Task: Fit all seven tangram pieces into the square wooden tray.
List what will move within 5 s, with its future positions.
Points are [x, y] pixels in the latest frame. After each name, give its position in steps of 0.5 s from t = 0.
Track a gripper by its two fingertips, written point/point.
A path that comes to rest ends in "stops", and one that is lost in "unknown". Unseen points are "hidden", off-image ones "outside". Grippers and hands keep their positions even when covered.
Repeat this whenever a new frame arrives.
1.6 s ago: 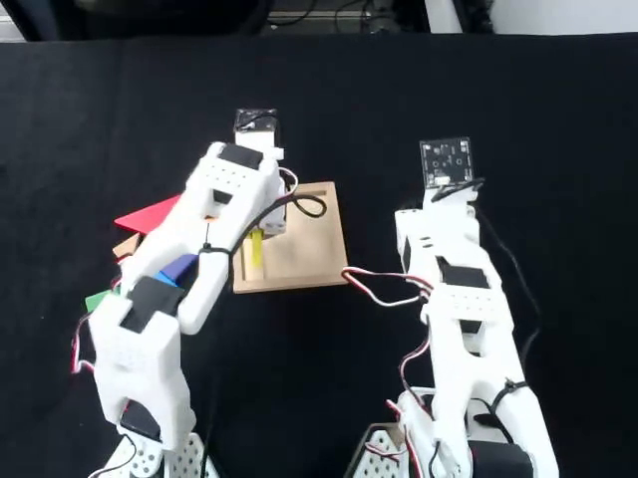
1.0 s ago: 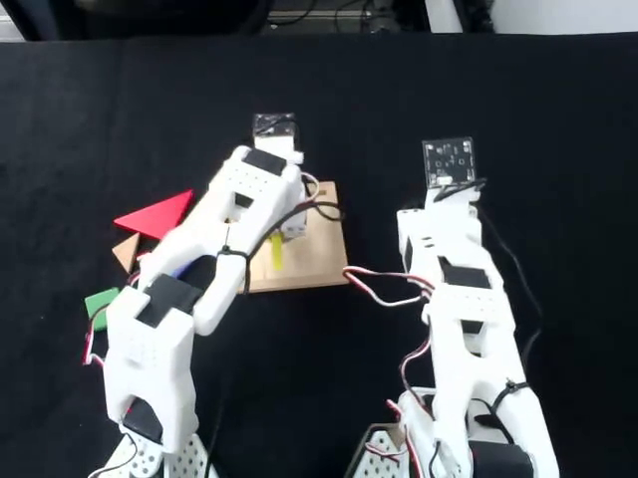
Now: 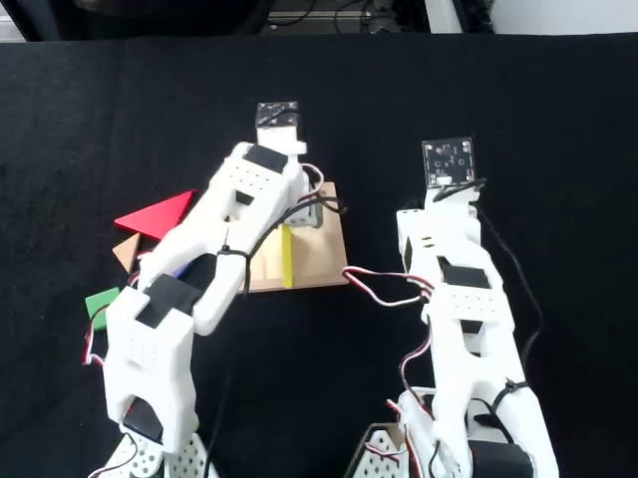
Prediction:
yellow large triangle: [286, 246] [279, 243] [272, 241] hidden hidden hidden [260, 237] [258, 238] stops
left gripper: [276, 224]/[295, 224] [275, 223]/[290, 222] [274, 221]/[285, 220] [284, 236]/[293, 237] [293, 250]/[301, 254] [278, 242]/[285, 246] [282, 218]/[289, 223] [284, 252]/[292, 253] [271, 261]/[279, 260] [255, 200]/[263, 198] [184, 222]/[192, 219]

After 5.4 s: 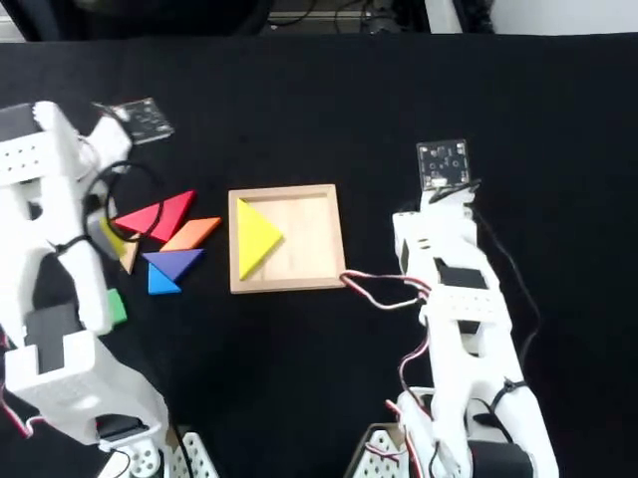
yellow large triangle: [253, 239] [253, 239] [253, 239] [253, 239] [253, 239] [256, 239] [270, 239] [276, 239] stops
square wooden tray: [286, 239] [286, 239] [286, 239] [286, 239] [286, 239] [289, 239] [303, 238] [308, 237] stops
red large triangle: [158, 217] [158, 217] [158, 217] [158, 217] [158, 217] [165, 223] [196, 250] [203, 253] [203, 253] hidden hidden
orange parallelogram: [191, 234] [191, 234] [191, 234] [191, 234] hidden hidden [225, 253] [232, 255] hidden hidden hidden
purple medium triangle: [173, 262] [173, 262] [173, 262] [173, 262] [173, 262] [174, 265] [180, 280] [184, 284] stops
left gripper: [117, 259]/[125, 255] [115, 230]/[122, 221] [66, 328]/[72, 317] [64, 367]/[69, 359] [64, 383]/[68, 376] stops
right gripper: [429, 263]/[439, 262] [422, 265]/[432, 264] [312, 245]/[319, 238] [226, 228]/[232, 217] [183, 224]/[190, 208] [177, 230]/[185, 209] [208, 229]/[211, 206] [232, 223]/[231, 198] [231, 254]/[224, 226] [224, 267]/[215, 239] [222, 268]/[212, 241]

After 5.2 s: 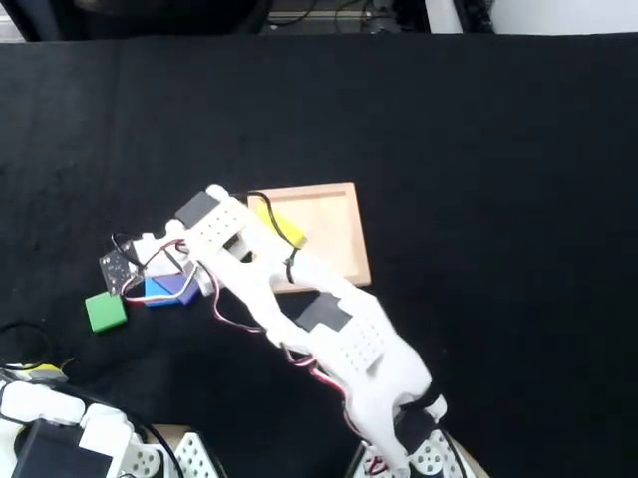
red large triangle: hidden hidden [220, 206] [254, 154] [283, 201] [311, 249] [318, 265] [316, 258] stops
purple medium triangle: [184, 284] [202, 308] [212, 323] stops
blue small triangle: [157, 295] [158, 322] [159, 338] stops
right gripper: [221, 269]/[210, 242] [219, 263]/[212, 244] [236, 214]/[233, 201] [274, 164]/[274, 152] [297, 210]/[296, 197] [320, 256]/[318, 243] [325, 269]/[323, 256] [324, 267]/[321, 248] [322, 253]/[319, 231] [320, 235]/[317, 213] [336, 216]/[336, 198]

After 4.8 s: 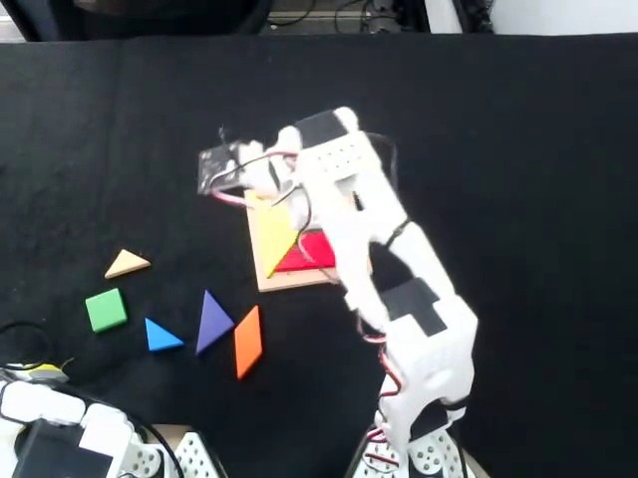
yellow large triangle: [275, 235] [275, 235] [274, 236] [271, 240] [270, 241] [267, 241] [252, 242] [252, 242] [234, 245] stops
square wooden tray: [307, 233] [307, 233] [306, 234] [304, 239] [303, 241] [300, 241] [284, 244] [284, 244] [266, 243] stops
red large triangle: [317, 254] [317, 254] [314, 256] [303, 264] [302, 266] [299, 266] [283, 269] [283, 269] [266, 269] stops
right gripper: [319, 224]/[316, 202] [353, 212]/[356, 199] [344, 231]/[347, 220] [333, 240]/[336, 230] [369, 218]/[372, 208] [372, 228]/[376, 218] [348, 226]/[352, 216] [352, 229]/[356, 219] [330, 210]/[334, 200] [344, 189]/[353, 182] [307, 248]/[316, 239]

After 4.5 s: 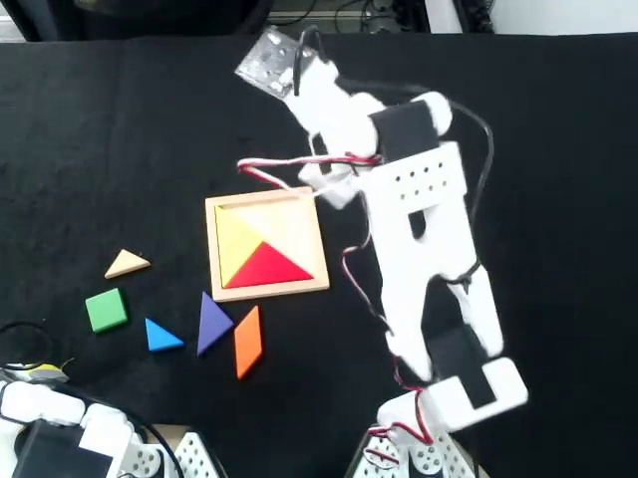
orange parallelogram: [248, 342] [248, 342] [248, 342] [248, 342] [248, 342] [248, 343] [246, 347] [246, 348] [245, 351] [262, 308] [284, 254]
right gripper: [344, 189]/[353, 182] [307, 248]/[316, 239] [270, 307]/[279, 296] [252, 331]/[263, 318] [246, 333]/[262, 316] [240, 341]/[258, 321] [231, 361]/[251, 336] [229, 364]/[248, 341] [232, 359]/[247, 345] [253, 313]/[265, 303] [277, 257]/[290, 250]

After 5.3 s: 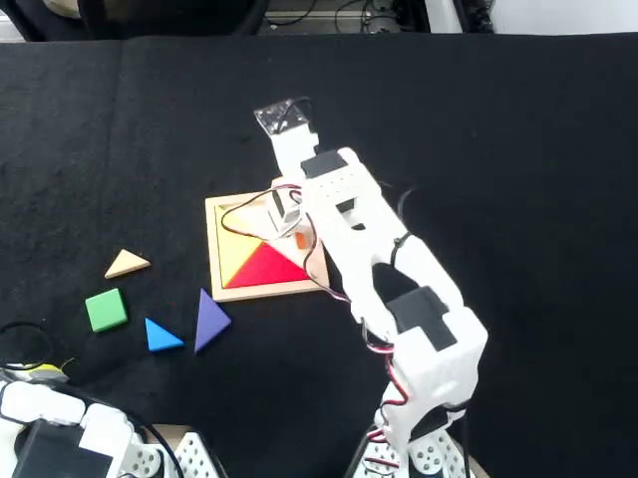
orange parallelogram: [297, 221] [302, 231] [303, 235] [302, 237] hidden hidden hidden hidden [293, 243] [298, 250] [303, 254]
right gripper: [292, 223]/[304, 218] [296, 233]/[308, 228] [293, 239]/[310, 230] [287, 243]/[311, 229] [276, 240]/[298, 226] [266, 238]/[284, 223] [261, 236]/[277, 222] [267, 236]/[279, 226] [273, 238]/[283, 231] [282, 248]/[291, 241] [285, 245]/[293, 238]

